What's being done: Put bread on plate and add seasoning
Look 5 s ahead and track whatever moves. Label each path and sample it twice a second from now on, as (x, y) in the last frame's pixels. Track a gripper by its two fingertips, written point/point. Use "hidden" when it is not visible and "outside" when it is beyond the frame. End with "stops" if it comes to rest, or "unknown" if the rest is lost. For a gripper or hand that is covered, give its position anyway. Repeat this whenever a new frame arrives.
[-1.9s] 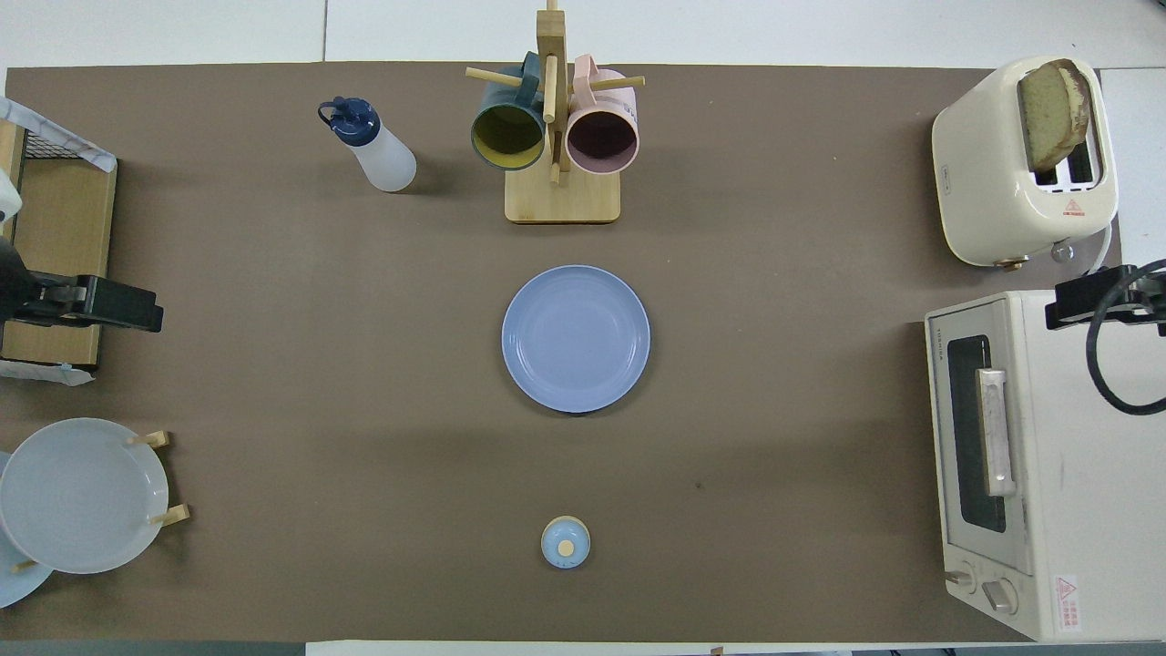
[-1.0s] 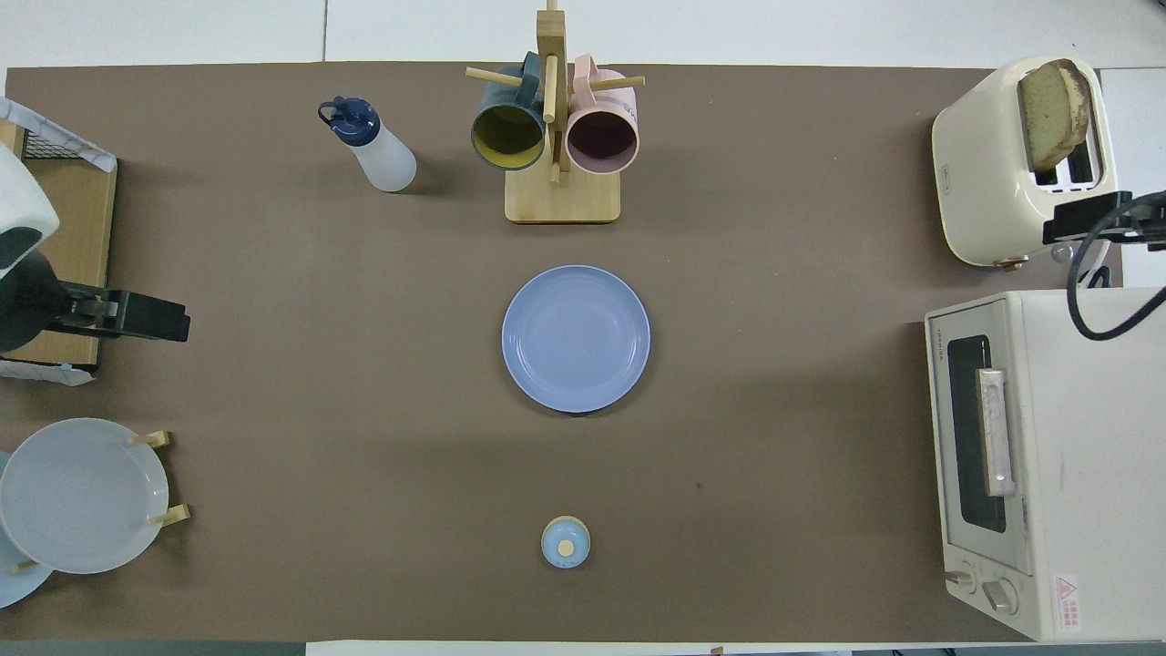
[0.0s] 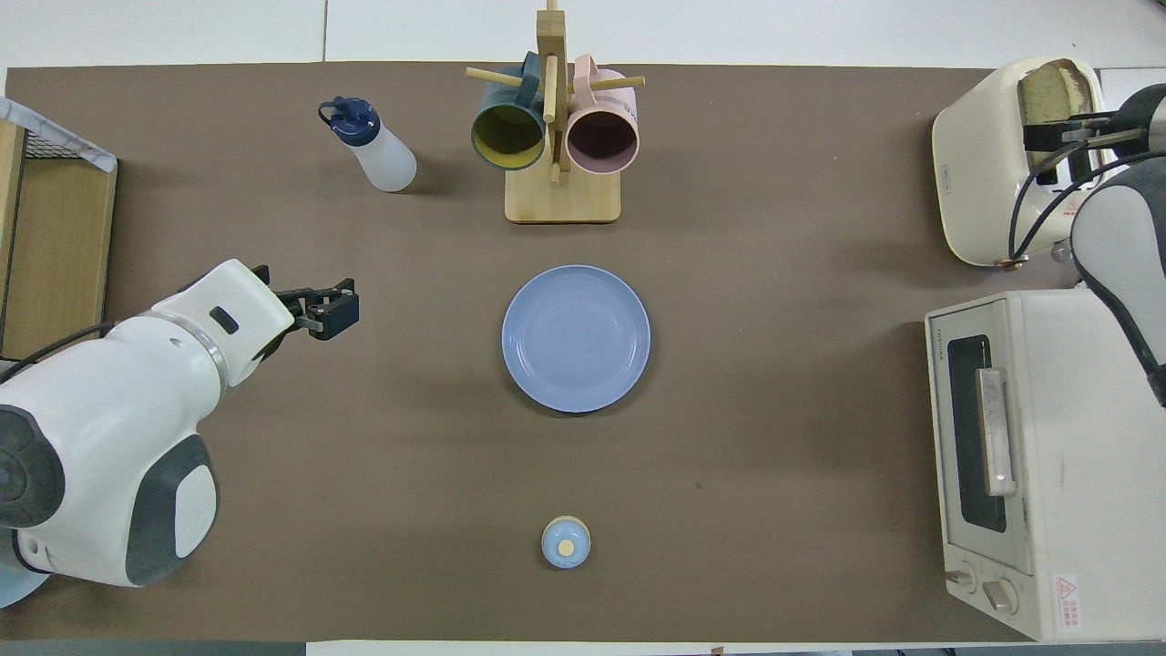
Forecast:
slice of bread: (1049, 118) (1049, 118) (1065, 125) (1035, 148) (908, 185) (722, 252) (589, 302) (578, 309) (580, 325) (588, 332) (604, 331)
robot's left gripper: (344, 283)/(266, 272) (377, 240)/(306, 230) (392, 233)/(327, 225) (399, 189)/(333, 184) (393, 155)/(326, 151) (395, 149)/(330, 145) (399, 149)/(334, 145) (410, 149)/(346, 147) (411, 142)/(348, 144) (410, 139)/(350, 142) (398, 136)/(362, 137)
robot's right gripper: (1096, 119)/(1024, 129) (1063, 131)/(1048, 134) (1092, 143)/(1083, 146) (1106, 145)/(1097, 150) (900, 197)/(893, 199) (688, 283)/(681, 284) (583, 301)/(576, 301) (565, 325)/(559, 326) (571, 347)/(566, 347) (601, 353)/(595, 353) (631, 342)/(589, 344)

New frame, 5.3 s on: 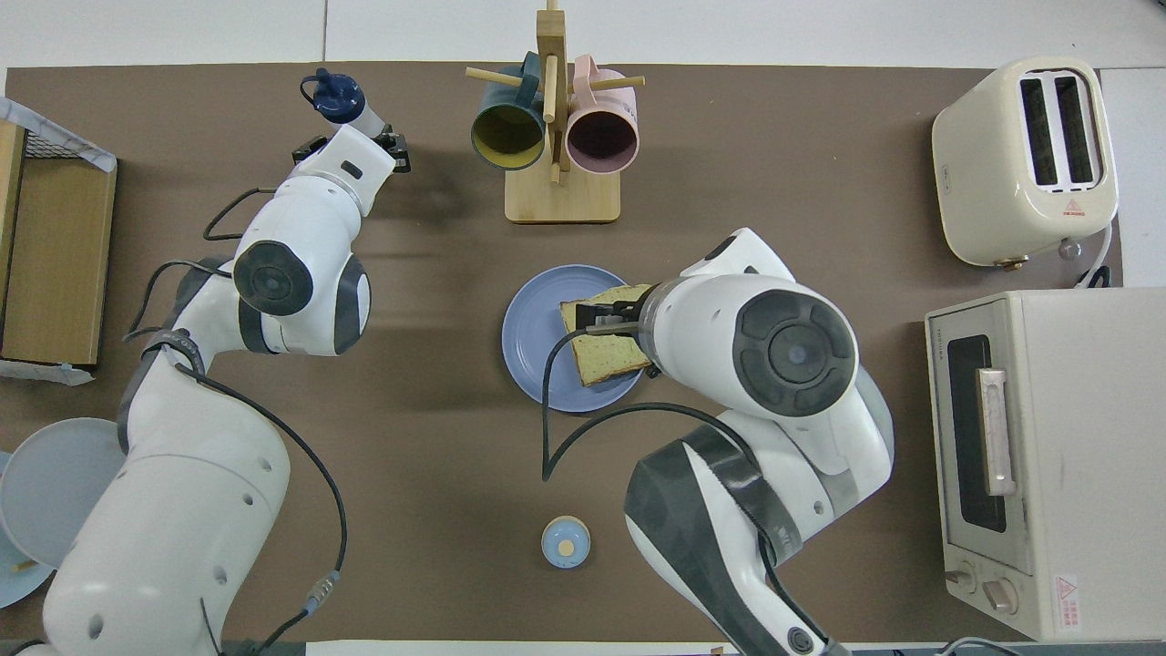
seasoning bottle with blue cap: (361, 124) (341, 160) (375, 281) (400, 385) (412, 441) stops
robot's left gripper: (385, 127)/(352, 128) (327, 175)/(291, 155) (360, 313)/(335, 281) (389, 422)/(377, 380) (397, 473)/(393, 429) stops
robot's right gripper: (672, 311)/(596, 311) (735, 298)/(652, 292) (735, 295)/(651, 295) (685, 324)/(596, 311) (532, 372)/(473, 359) (511, 401)/(461, 392) (495, 427)/(451, 420) (498, 432)/(461, 426) (498, 433)/(462, 427) (487, 447)/(452, 442) (485, 445)/(454, 441)

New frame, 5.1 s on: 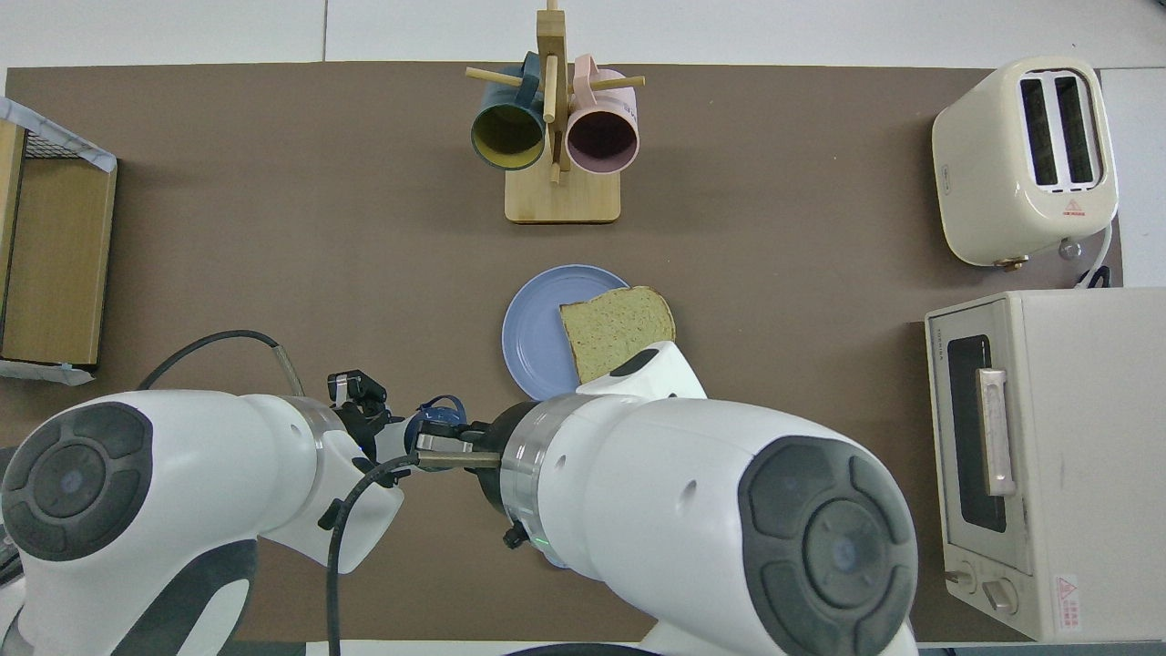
seasoning bottle with blue cap: (415, 445) (415, 444) (409, 438) (401, 427) (400, 424) (405, 429) (408, 427) (411, 402) (426, 370) hidden (465, 388)
robot's left gripper: (399, 466)/(394, 421) (400, 464)/(395, 419) (399, 462)/(393, 418) (391, 451)/(384, 406) (393, 447)/(384, 402) (400, 458)/(393, 413) (399, 460)/(392, 416) (387, 423)/(378, 380) (420, 380)/(410, 340) (450, 391)/(443, 353) (457, 399)/(454, 362)
robot's right gripper: (484, 443)/(452, 438) (480, 437)/(450, 433) (472, 434)/(458, 432) (455, 411)/(443, 407) (456, 398)/(445, 393) (468, 363)/(459, 358) (669, 320)/(621, 303) (1004, 302)/(914, 291) (1130, 311)/(1027, 300) stops

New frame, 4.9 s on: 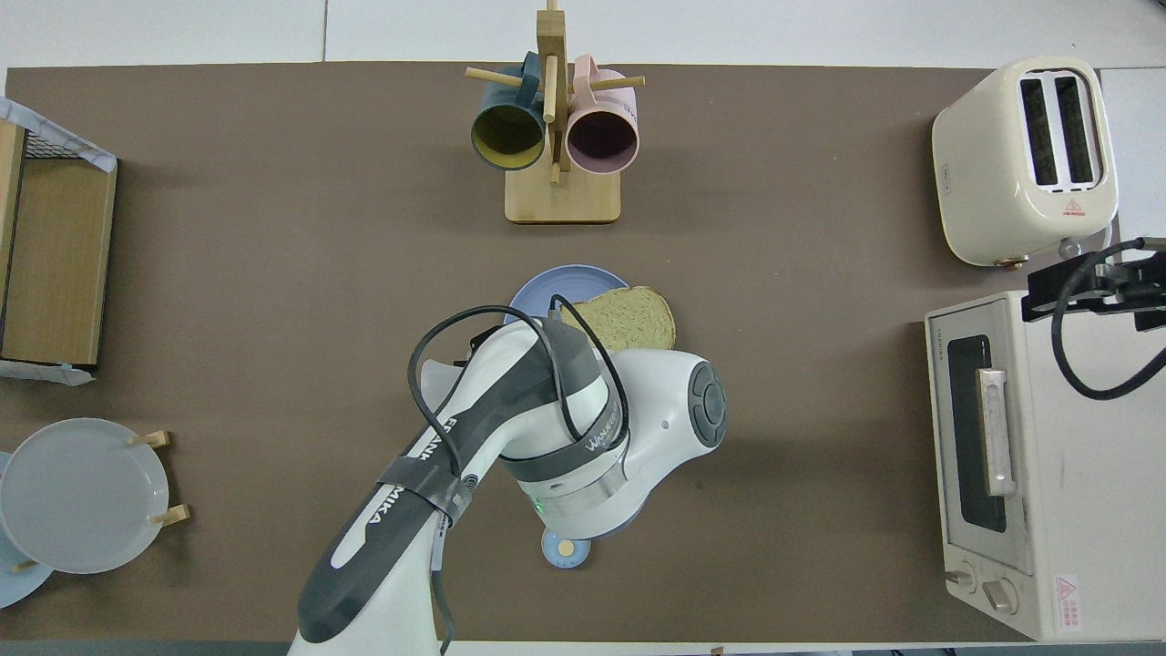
seasoning bottle with blue cap: (465, 388) (466, 388) (473, 374) (478, 358) (479, 323) (480, 297) (477, 297) (469, 301) (479, 305) (481, 328) (400, 306)
robot's left gripper: (463, 400)/(460, 363) (448, 400)/(444, 362) (450, 385)/(450, 348) (458, 355)/(464, 318) (473, 327)/(485, 290) (443, 291)/(456, 255) (498, 332)/(516, 297) (445, 303)/(460, 268) (461, 310)/(477, 275) (464, 335)/(476, 298) (398, 324)/(389, 282)

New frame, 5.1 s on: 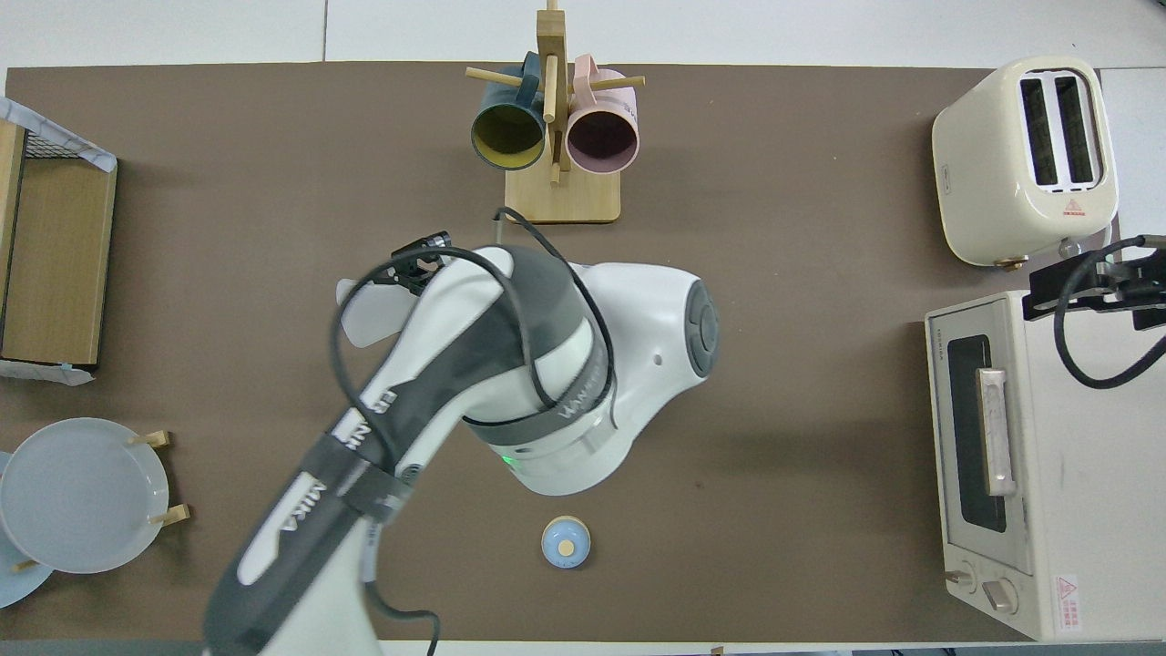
seasoning bottle with blue cap: (388, 302) (372, 205) (349, 182) (325, 176) (337, 172) (348, 173) stops
robot's left gripper: (392, 319)/(380, 278) (327, 259)/(292, 225) (345, 211)/(302, 196) (359, 185)/(319, 181) (369, 174)/(333, 170) (381, 172)/(348, 168) (380, 175)/(347, 169) (375, 174)/(346, 169) (388, 184)/(325, 170) stops

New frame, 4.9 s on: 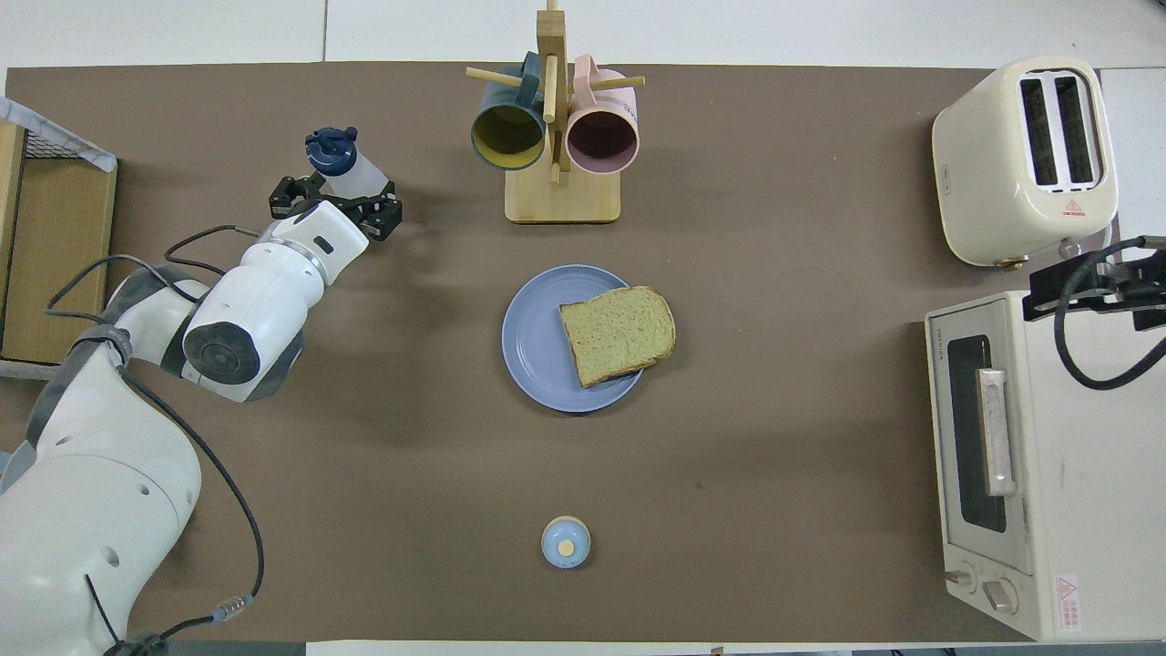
robot's left gripper: (386, 185)/(323, 172) (375, 212)/(311, 199) (411, 265)/(346, 251) (449, 273)/(374, 264) (379, 285)/(289, 277) (179, 312)/(74, 295) (70, 332)/outside (68, 338)/outside (60, 301)/outside (114, 304)/(20, 302) (75, 306)/outside

